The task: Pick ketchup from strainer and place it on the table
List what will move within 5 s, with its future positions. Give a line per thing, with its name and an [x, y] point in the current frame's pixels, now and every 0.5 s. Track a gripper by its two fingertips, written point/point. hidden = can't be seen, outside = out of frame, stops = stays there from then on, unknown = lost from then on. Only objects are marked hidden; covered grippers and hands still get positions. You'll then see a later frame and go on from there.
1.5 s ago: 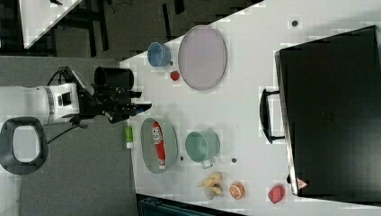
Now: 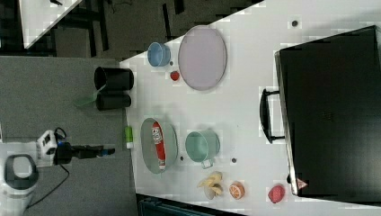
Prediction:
red ketchup bottle: [159, 144] [159, 144] [159, 144] [159, 145] [159, 145] [154, 145] [135, 140] [116, 135] [156, 123] [209, 111] [214, 119]
robot gripper: [115, 150]/[104, 147] [131, 149]/[119, 148] [152, 143]/[139, 142] [155, 140]/[145, 140] [159, 138]/[151, 138] [159, 135]/[151, 135] [140, 130]/[131, 130] [121, 126]/[110, 125] [163, 115]/[153, 114] [219, 104]/[209, 102] [223, 113]/[213, 111]

